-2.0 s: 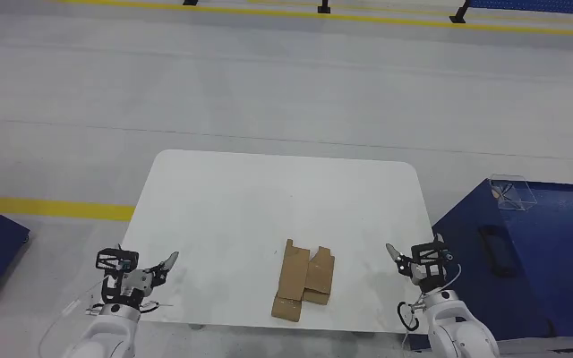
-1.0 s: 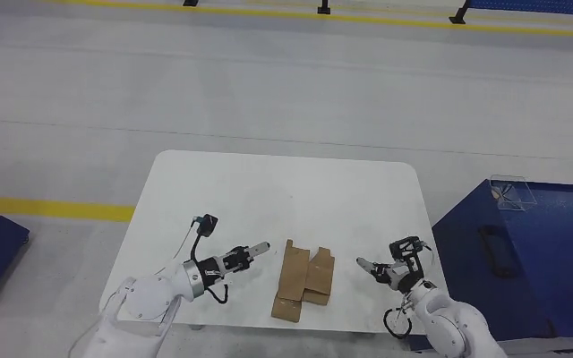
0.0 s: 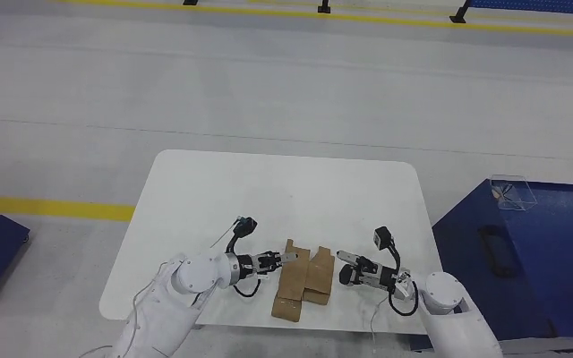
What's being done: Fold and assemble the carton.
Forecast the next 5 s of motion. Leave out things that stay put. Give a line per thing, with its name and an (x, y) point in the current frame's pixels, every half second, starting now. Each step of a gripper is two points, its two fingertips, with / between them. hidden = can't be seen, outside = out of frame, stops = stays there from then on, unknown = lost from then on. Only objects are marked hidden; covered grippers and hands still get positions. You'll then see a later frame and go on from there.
brown cardboard carton: (303, 279) (303, 280) (310, 280) (318, 275) (323, 266) (326, 260) (329, 255) (321, 264) (319, 265) (380, 216) (374, 214)
robot's left gripper: (268, 262)/(297, 254) (276, 273)/(305, 265) (291, 279)/(312, 274) (308, 264)/(308, 264) (308, 262)/(308, 262) (306, 260)/(306, 258) (256, 263)/(256, 246) stops
robot's right gripper: (338, 252)/(339, 274) (337, 250)/(341, 273) (335, 252)/(338, 275) (359, 237)/(350, 259) (365, 247)/(341, 269) (341, 258)/(340, 259) (344, 249)/(344, 249) (345, 270)/(345, 269) (343, 272)/(343, 271) (390, 217)/(390, 218) (339, 204)/(340, 204)

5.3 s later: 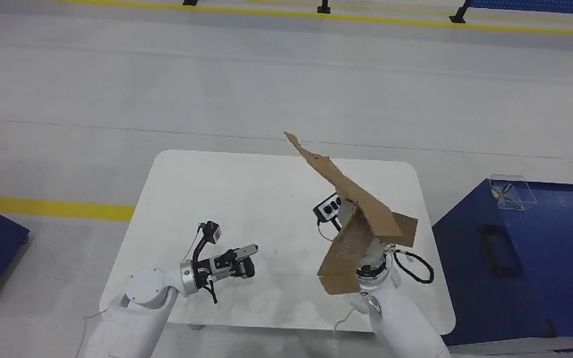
brown cardboard carton: (360, 219) (356, 213) (352, 207) (342, 180) (338, 197) (343, 251) (337, 235) (321, 235) (310, 244) (301, 252) (291, 260)
robot's left gripper: (255, 263)/(255, 245) (255, 263)/(255, 245) (255, 263)/(255, 245) (255, 263)/(255, 245) (255, 263)/(255, 245) (255, 263)/(255, 245) (255, 263)/(255, 245) (242, 236)/(244, 236) (257, 249)/(259, 274) (284, 277)/(279, 282) (284, 256)/(283, 256)
robot's right gripper: (360, 203)/(360, 204) (340, 261)/(340, 260) (335, 259)/(334, 258) (378, 165)/(379, 164) (331, 237)/(331, 237) (352, 250)/(353, 249) (342, 249)/(342, 248) (338, 250)/(338, 250) (327, 267)/(326, 267) (311, 281)/(311, 281) (342, 267)/(320, 248)

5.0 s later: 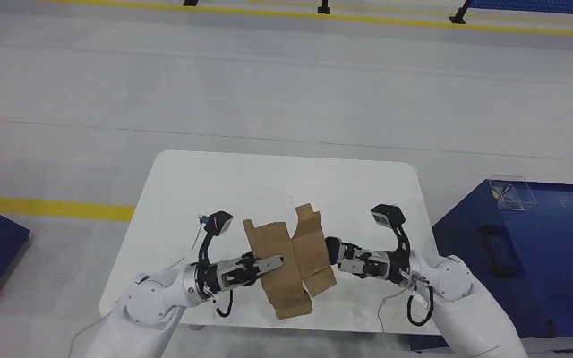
brown cardboard carton: (291, 260) (294, 239) (297, 217) (304, 219) (289, 271) (287, 297) (302, 274) (313, 254) (312, 265) (307, 272) (302, 274)
robot's left gripper: (284, 256)/(283, 256) (295, 216)/(294, 216) (292, 211)/(292, 211) (229, 183)/(213, 186) (254, 194)/(235, 206) (293, 249)/(288, 253) (293, 255)/(288, 259) (255, 239)/(283, 265) (254, 248)/(290, 272) (251, 251)/(287, 272) (260, 256)/(295, 280)
robot's right gripper: (342, 267)/(320, 248) (339, 266)/(324, 230) (323, 244)/(320, 236) (328, 239)/(328, 239) (310, 300)/(310, 300) (312, 303)/(312, 303) (315, 297)/(315, 296) (333, 267)/(333, 267) (329, 281)/(329, 281) (326, 283)/(326, 283) (319, 290)/(318, 290)

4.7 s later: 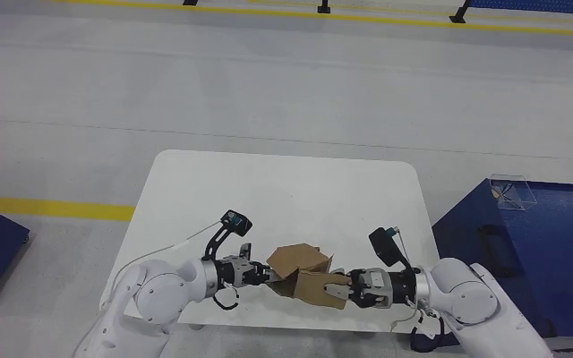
brown cardboard carton: (306, 273) (299, 275) (293, 273) (288, 268) (302, 235) (303, 224) (306, 225) (307, 225) (309, 225) (311, 227) (313, 230)
robot's left gripper: (254, 252)/(289, 274) (263, 256)/(296, 278) (280, 261)/(281, 261) (289, 250)/(290, 251) (309, 248)/(309, 248) (313, 247)/(313, 246) (325, 250)/(325, 249) (321, 245)/(321, 244) (322, 242)/(322, 241) (324, 245)/(324, 245) (326, 246)/(326, 245)
robot's right gripper: (322, 288)/(322, 288) (318, 290)/(317, 290) (317, 288)/(317, 288) (373, 262)/(361, 226) (391, 233)/(387, 200) (389, 230)/(390, 199) (344, 249)/(359, 219) (341, 240)/(354, 212) (350, 233)/(364, 203) (339, 240)/(353, 210) (336, 239)/(352, 210)

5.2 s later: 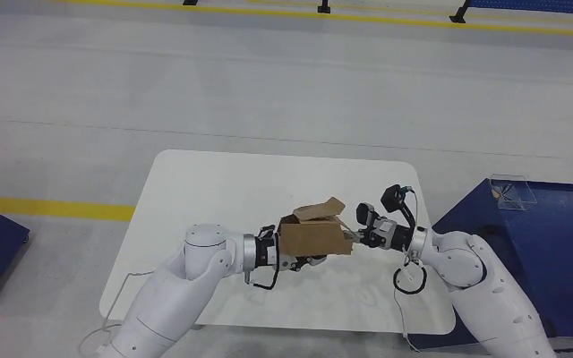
brown cardboard carton: (314, 231) (318, 238) (323, 245) (326, 250) (324, 248) (319, 242) (316, 240) (315, 238) (314, 237) stops
robot's left gripper: (327, 248)/(327, 248) (335, 261)/(335, 260) (332, 263)/(333, 263) (338, 270)/(338, 269) (339, 272)/(339, 271) (330, 255)/(330, 254) (334, 256)/(334, 255) (331, 254)/(331, 253) (329, 251)/(329, 250) stops
robot's right gripper: (338, 236)/(356, 210) (336, 235)/(354, 210) (358, 228)/(371, 202) (339, 250)/(354, 221) (338, 251)/(352, 222) (357, 233)/(371, 209) (332, 251)/(350, 221) (344, 228)/(372, 203) (328, 240)/(356, 209) (321, 241)/(349, 210) (340, 231)/(370, 207)

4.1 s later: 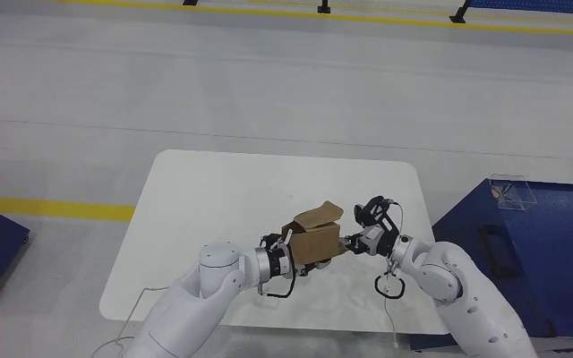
robot's right gripper: (327, 241)/(355, 210) (322, 239)/(350, 208) (339, 240)/(367, 216) (335, 241)/(354, 220) (335, 234)/(354, 212) (331, 238)/(350, 214) (334, 231)/(354, 208) (331, 231)/(351, 208) (347, 222)/(365, 204) (338, 232)/(356, 212) (339, 229)/(358, 209)

